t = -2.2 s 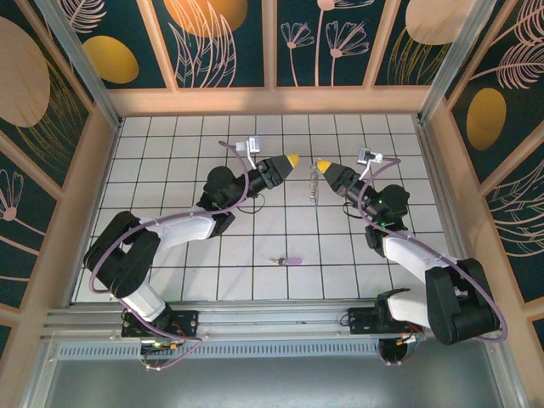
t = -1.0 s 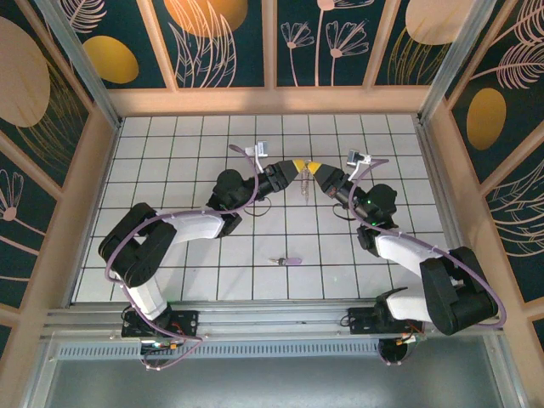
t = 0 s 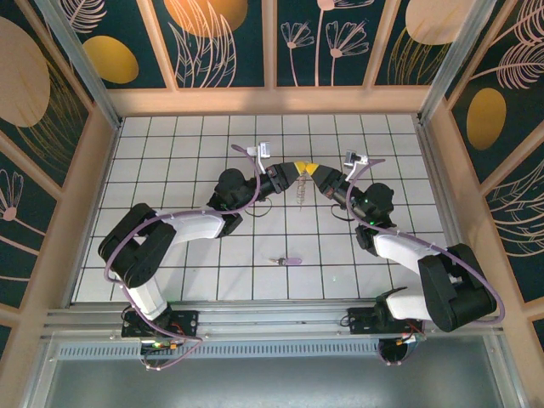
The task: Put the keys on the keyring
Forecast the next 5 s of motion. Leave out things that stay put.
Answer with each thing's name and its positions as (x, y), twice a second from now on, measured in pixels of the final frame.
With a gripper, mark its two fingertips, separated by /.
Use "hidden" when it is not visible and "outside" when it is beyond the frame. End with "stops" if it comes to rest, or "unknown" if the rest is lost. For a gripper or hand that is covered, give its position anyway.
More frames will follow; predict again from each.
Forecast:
metal keyring holder: (301, 188) (301, 188) (302, 188) (303, 190) (306, 196) (308, 202) (310, 208) stops
robot's left gripper: (304, 165)/(304, 165) (304, 165)/(304, 165) (305, 164)/(305, 164) (305, 163)/(305, 163) (305, 173)/(305, 173) (308, 181)/(308, 181) (312, 188)/(312, 188) stops
robot's right gripper: (308, 165)/(308, 165) (308, 166)/(308, 166) (309, 164)/(309, 164) (309, 164)/(309, 164) (320, 159)/(322, 161) (333, 170)/(338, 171) (332, 184)/(337, 184) (328, 183)/(330, 182) (322, 185)/(323, 184) (316, 183)/(317, 182) (318, 182)/(318, 181)

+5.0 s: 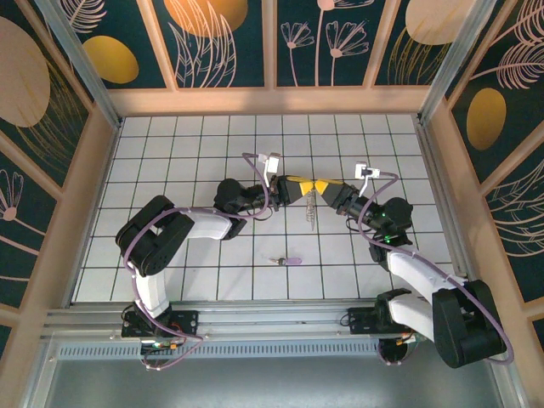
metal keyring holder: (311, 209) (310, 209) (310, 208) (309, 203) (310, 208) (310, 206) (306, 202) (297, 195) (284, 190) (268, 185) (265, 184)
robot's left gripper: (312, 184)/(312, 184) (312, 183)/(312, 183) (312, 181)/(312, 181) (311, 178)/(311, 180) (311, 179)/(311, 181) (312, 181)/(312, 182) (314, 180)/(314, 180) (307, 180)/(307, 180) (275, 167)/(275, 167) (263, 161)/(263, 161) (263, 158)/(263, 158)
robot's right gripper: (318, 182)/(318, 181) (315, 185)/(316, 184) (316, 185)/(316, 185) (316, 184)/(316, 184) (316, 184)/(316, 184) (316, 183)/(316, 183) (316, 182)/(316, 182) (322, 186)/(325, 185) (302, 225)/(309, 225) (292, 264)/(305, 260) (282, 270)/(297, 261)

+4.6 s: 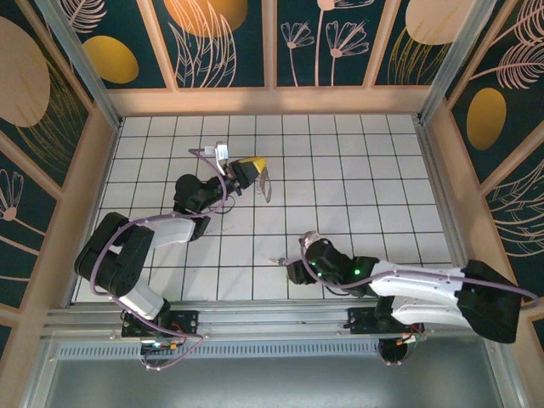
metal keyring holder: (264, 184) (265, 183) (265, 182) (266, 181) (267, 182) (266, 181) (266, 183) (265, 185) (269, 190) (290, 208) (293, 210)
key with purple tag: (286, 262) hidden hidden hidden (297, 225) (295, 229) (295, 230) (299, 225) (312, 207) (317, 206) (311, 204)
robot's left gripper: (264, 160)/(264, 160) (263, 158)/(263, 158) (262, 157)/(262, 157) (261, 158)/(261, 158) (261, 158)/(261, 158) (261, 158)/(261, 158) (262, 158)/(262, 158) (262, 160)/(262, 160) (268, 167)/(268, 168) (286, 185)/(286, 185) (293, 191)/(293, 191)
robot's right gripper: (291, 267)/(305, 262) (279, 268)/(295, 259) (289, 243)/(304, 238) (300, 213)/(315, 213) (303, 218)/(312, 219) (300, 224)/(305, 224) (302, 223)/(302, 223) (304, 219)/(304, 219) (316, 201)/(316, 201) (324, 199)/(324, 199) (323, 195)/(323, 195)

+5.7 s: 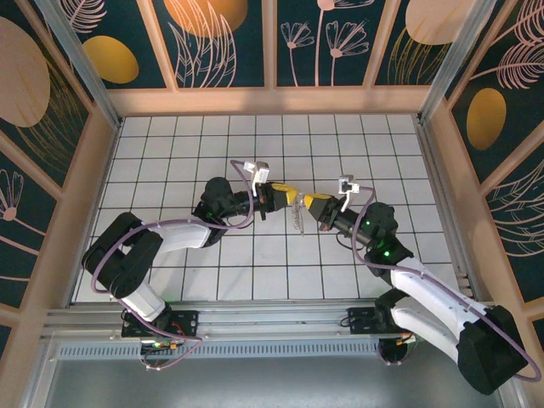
metal keyring holder: (298, 214) (297, 213) (298, 213) (298, 213) (298, 213) (296, 213) (295, 210) (296, 205) (297, 203) (296, 200) (294, 198)
key with purple tag: (303, 201) (300, 201) (300, 199) (301, 198) (302, 200) (302, 201) (301, 200) (300, 198) (300, 193) (299, 189) (297, 188)
robot's left gripper: (296, 192)/(296, 192) (297, 191)/(297, 191) (298, 192)/(298, 192) (297, 192)/(297, 192) (297, 191)/(297, 191) (297, 191)/(297, 191) (297, 189)/(297, 189) (297, 183)/(297, 183) (296, 180)/(296, 181) (295, 176)/(295, 177) (294, 174)/(294, 174)
robot's right gripper: (307, 197)/(307, 197) (302, 195)/(302, 195) (304, 190)/(304, 190) (304, 190)/(304, 190) (306, 194)/(306, 194) (306, 197)/(306, 197) (306, 198)/(306, 198) (302, 202)/(302, 202) (318, 187)/(323, 186) (310, 175)/(315, 174) (301, 175)/(305, 175)

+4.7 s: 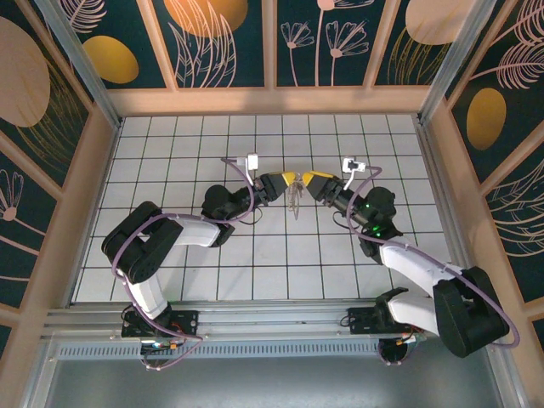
metal keyring holder: (295, 198) (293, 198) (291, 198) (289, 198) (291, 192) (292, 187) (291, 182) (292, 176) (292, 175) (294, 179) (292, 183)
key with purple tag: (298, 187) (297, 188) (296, 189) (294, 190) (298, 182) (301, 175) (302, 170) (301, 169) (299, 169) stops
robot's left gripper: (294, 175)/(294, 175) (294, 175)/(294, 175) (294, 175)/(294, 175) (294, 174)/(294, 174) (293, 170)/(295, 171) (277, 145)/(283, 149) (286, 150)/(291, 153) (290, 154)/(294, 156) (292, 154)/(294, 156) stops
robot's right gripper: (305, 174)/(310, 173) (300, 174)/(303, 173) (298, 175)/(299, 174) (299, 174)/(299, 174) (300, 170)/(300, 170) (306, 156)/(306, 156) (301, 155)/(301, 155) stops

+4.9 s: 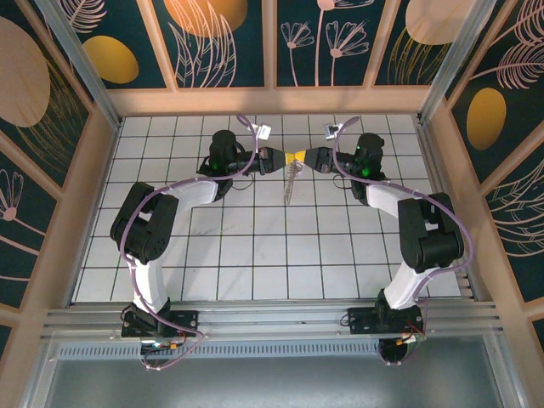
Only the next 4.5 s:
metal keyring holder: (290, 183) (303, 184) (292, 175) (294, 177) (295, 179) (296, 181) (295, 180) (295, 180) stops
robot's right gripper: (297, 155)/(297, 155) (308, 155)/(310, 156) (307, 164)/(309, 164) (302, 164)/(304, 163) (302, 159)/(304, 159) (303, 158)/(303, 158) (303, 161)/(303, 161) (303, 163)/(303, 163) (300, 165)/(300, 165) (298, 168)/(298, 168)

